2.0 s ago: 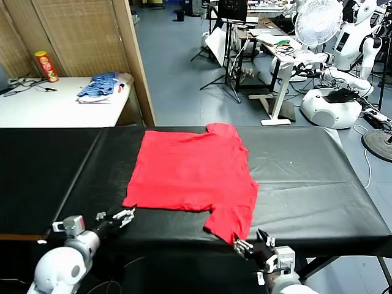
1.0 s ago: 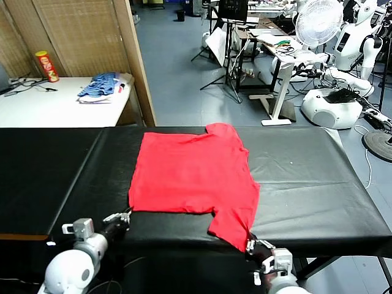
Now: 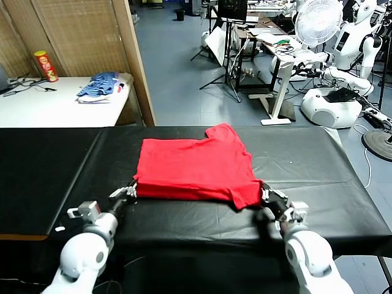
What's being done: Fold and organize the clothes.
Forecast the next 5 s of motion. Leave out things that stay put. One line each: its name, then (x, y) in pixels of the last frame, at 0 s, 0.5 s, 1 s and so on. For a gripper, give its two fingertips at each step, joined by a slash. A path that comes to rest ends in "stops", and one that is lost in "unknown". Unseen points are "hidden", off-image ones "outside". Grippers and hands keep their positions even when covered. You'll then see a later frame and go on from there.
red T-shirt: (198, 168) (197, 167) (196, 167) (197, 169) (197, 171) (200, 189) (201, 196) stops
robot's left gripper: (137, 178)/(139, 178) (136, 172)/(137, 172) (124, 183)/(144, 181) (130, 191)/(144, 189) (132, 198)/(134, 198) (133, 220)/(135, 221) (119, 212)/(141, 216) (122, 176)/(143, 175) (133, 161)/(151, 160) (142, 161)/(158, 159) (151, 156)/(153, 156)
robot's right gripper: (255, 173)/(253, 173) (255, 167)/(247, 168) (264, 187)/(243, 193) (254, 192)/(252, 192) (267, 204)/(265, 204) (273, 226)/(267, 227) (287, 203)/(261, 207) (270, 157)/(249, 160) (256, 147)/(237, 148) (243, 148)/(233, 149) (239, 143)/(238, 143)

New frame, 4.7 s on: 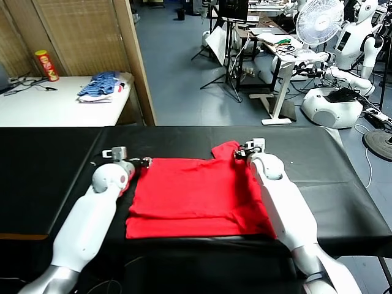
red T-shirt: (201, 196) (199, 195) (197, 196) (198, 204) (199, 206) (199, 206) (199, 207) (200, 203) (201, 198) stops
robot's left gripper: (147, 161)/(155, 160) (147, 151)/(149, 151) (137, 161)/(138, 161) (135, 177)/(137, 178) (136, 198)/(138, 199) (125, 186)/(147, 189) (135, 189)/(155, 189) (142, 185)/(144, 185) (136, 176)/(150, 177) (128, 189)/(150, 189) (139, 199)/(148, 199)
robot's right gripper: (239, 148)/(237, 148) (242, 143)/(240, 143) (256, 164)/(254, 164) (260, 181)/(258, 182) (262, 191)/(257, 192) (277, 176)/(255, 178) (259, 175)/(243, 175) (256, 169)/(254, 169) (265, 173)/(248, 173) (266, 174)/(245, 175) (265, 173)/(243, 174)

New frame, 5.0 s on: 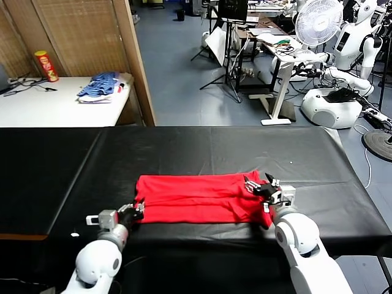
red T-shirt: (202, 198) (167, 197) (154, 196) (172, 197) (175, 197) (176, 197) (176, 198) (176, 198) (175, 197) (125, 183) (100, 177)
robot's left gripper: (139, 199)/(148, 199) (109, 191)/(112, 191) (117, 180)/(120, 181) (181, 186)/(184, 187) (194, 183)/(199, 184) (168, 175)/(191, 175) (139, 184)/(161, 182) (139, 197)/(156, 189) (149, 194)/(152, 193) (115, 179)/(117, 179) (83, 158)/(86, 159)
robot's right gripper: (265, 173)/(243, 174) (268, 172)/(246, 174) (271, 177)/(248, 178) (272, 180)/(249, 181) (262, 178)/(240, 180) (226, 173)/(205, 181) (220, 175)/(200, 183) (234, 161)/(211, 165) (242, 161)/(219, 164) (259, 170)/(235, 173) (255, 174)/(232, 176)

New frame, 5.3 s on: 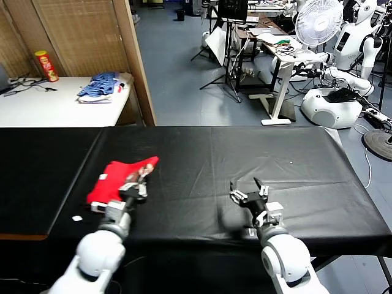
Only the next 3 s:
red T-shirt: (118, 182) (140, 188) (140, 188) (171, 181) (181, 180) (183, 180) (186, 181)
robot's left gripper: (136, 176)/(138, 176) (156, 171)/(177, 177) (134, 168)/(160, 173) (112, 175)/(140, 179) (112, 188)/(139, 192) (110, 205)/(137, 208) (99, 227)/(126, 228)
robot's right gripper: (254, 177)/(230, 180) (217, 189)/(196, 194) (178, 191)/(163, 192) (188, 179)/(186, 180) (241, 168)/(223, 179) (270, 195)/(244, 202) (280, 224)/(251, 228)

